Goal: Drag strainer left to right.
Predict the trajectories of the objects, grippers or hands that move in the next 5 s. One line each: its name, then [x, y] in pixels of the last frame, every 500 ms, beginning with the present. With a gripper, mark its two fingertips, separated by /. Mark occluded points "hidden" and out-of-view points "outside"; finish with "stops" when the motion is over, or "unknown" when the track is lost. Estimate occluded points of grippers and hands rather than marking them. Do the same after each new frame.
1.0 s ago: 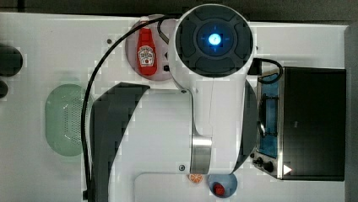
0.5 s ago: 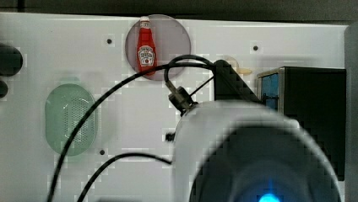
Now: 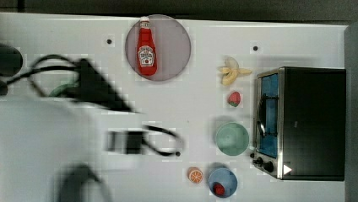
green oval strainer: [70, 120] [70, 120] [70, 120] [70, 120] [72, 120] [80, 119] [95, 117] [119, 116] [141, 116] [162, 119] [183, 121]
gripper: [126, 140]/[95, 105] [58, 147]/[41, 116] [59, 137]/[54, 109] [79, 132]/[79, 107] [92, 132]/[94, 110] [94, 130]/[95, 108] [109, 128]/[110, 105] [139, 128]/[141, 106] [159, 129]/[160, 107] [179, 128]/[177, 106] [200, 130]/[198, 108]

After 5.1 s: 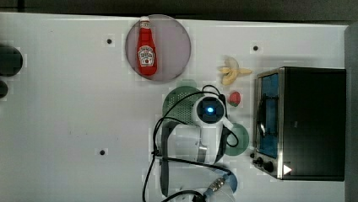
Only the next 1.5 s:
gripper: [204, 130]/[202, 108] [205, 131]/[203, 108] [179, 124]/[165, 102] [186, 142]/[159, 115]

